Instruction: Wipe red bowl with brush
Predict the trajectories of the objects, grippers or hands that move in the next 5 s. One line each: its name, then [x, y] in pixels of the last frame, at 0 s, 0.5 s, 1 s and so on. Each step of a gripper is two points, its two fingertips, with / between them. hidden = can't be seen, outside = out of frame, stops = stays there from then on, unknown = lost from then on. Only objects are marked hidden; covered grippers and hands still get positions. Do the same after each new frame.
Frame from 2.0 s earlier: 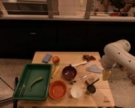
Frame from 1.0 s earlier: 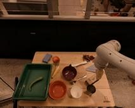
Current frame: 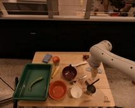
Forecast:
robot's right gripper: [93, 76]/[88, 62] [90, 75]/[85, 62] [88, 75]/[82, 62] [88, 75]/[81, 63] [86, 74]/[79, 62] [85, 69]/[76, 59] [85, 67]/[75, 58] [84, 67]/[74, 59] [82, 66]/[74, 57] [82, 66]/[75, 56] [83, 67]/[76, 57]

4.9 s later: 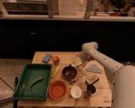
white dish brush: [80, 64] [80, 64] [80, 64] [79, 63] [79, 62] [79, 61] [79, 60] [78, 61] [77, 64] [76, 66] [76, 68]
robot's right gripper: [82, 67]/[76, 57] [82, 67]/[76, 58] [82, 67]/[76, 60] [80, 65]/[78, 63] [80, 62]/[79, 62] [79, 60]/[78, 60] [79, 58]/[78, 58] [80, 60]/[77, 56] [80, 59]/[77, 56] [79, 59]/[78, 57] [78, 60]/[77, 58]

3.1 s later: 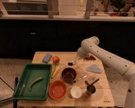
white dish brush: [78, 60] [78, 62] [77, 64] [76, 66] [75, 68] [75, 70] [74, 73] [73, 75] [72, 77] [71, 79] [71, 81]
robot's right gripper: [78, 58]/[78, 58] [80, 60]/[77, 55] [80, 59]/[77, 56] [80, 60]/[78, 58] [78, 60]/[77, 59] [77, 62]/[77, 61] [76, 66]/[76, 65] [75, 69]/[75, 69] [74, 73]/[73, 73] [73, 76]/[72, 75] [71, 79]/[70, 78]

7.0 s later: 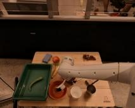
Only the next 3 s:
white dish brush: [64, 81] [62, 79] [61, 82] [61, 85] [60, 83] [59, 80] [58, 79]
robot's right gripper: [66, 79]/[65, 78] [63, 76]/[63, 76] [59, 79]/[59, 78] [60, 84]/[59, 83] [66, 82]/[65, 82] [63, 79]/[62, 79] [57, 79]/[56, 78]

